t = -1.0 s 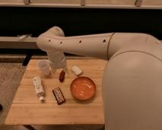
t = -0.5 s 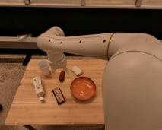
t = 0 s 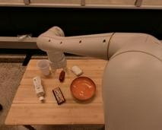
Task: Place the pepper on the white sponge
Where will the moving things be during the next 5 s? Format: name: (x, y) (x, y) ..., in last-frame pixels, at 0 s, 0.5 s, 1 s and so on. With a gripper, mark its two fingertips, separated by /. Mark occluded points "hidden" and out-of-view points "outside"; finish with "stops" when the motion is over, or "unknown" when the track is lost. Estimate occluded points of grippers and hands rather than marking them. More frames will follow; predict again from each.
dark red pepper: (62, 76) (62, 76) (62, 76) (62, 76) (62, 76) (62, 76) (62, 76) (62, 76) (62, 76) (62, 76) (64, 73)
robot gripper: (53, 73)/(67, 71) (53, 73)/(67, 71) (53, 73)/(67, 71) (53, 72)/(66, 71) (53, 72)/(66, 70) (52, 73)/(65, 71) (54, 74)/(65, 73) (57, 76)/(68, 75) (58, 77)/(68, 76) (60, 77)/(65, 76) (62, 74)/(67, 73)

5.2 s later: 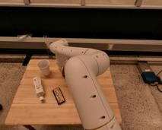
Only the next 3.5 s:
dark red pepper: (65, 72) (72, 67) hidden hidden hidden hidden (75, 68) (75, 68)
robot gripper: (62, 72)/(68, 72) (70, 68)/(75, 67) (74, 68)/(80, 67) (74, 69)/(79, 68) (73, 69)/(78, 69) (71, 69)/(80, 68) (69, 68)/(83, 67) (68, 64)/(84, 63)

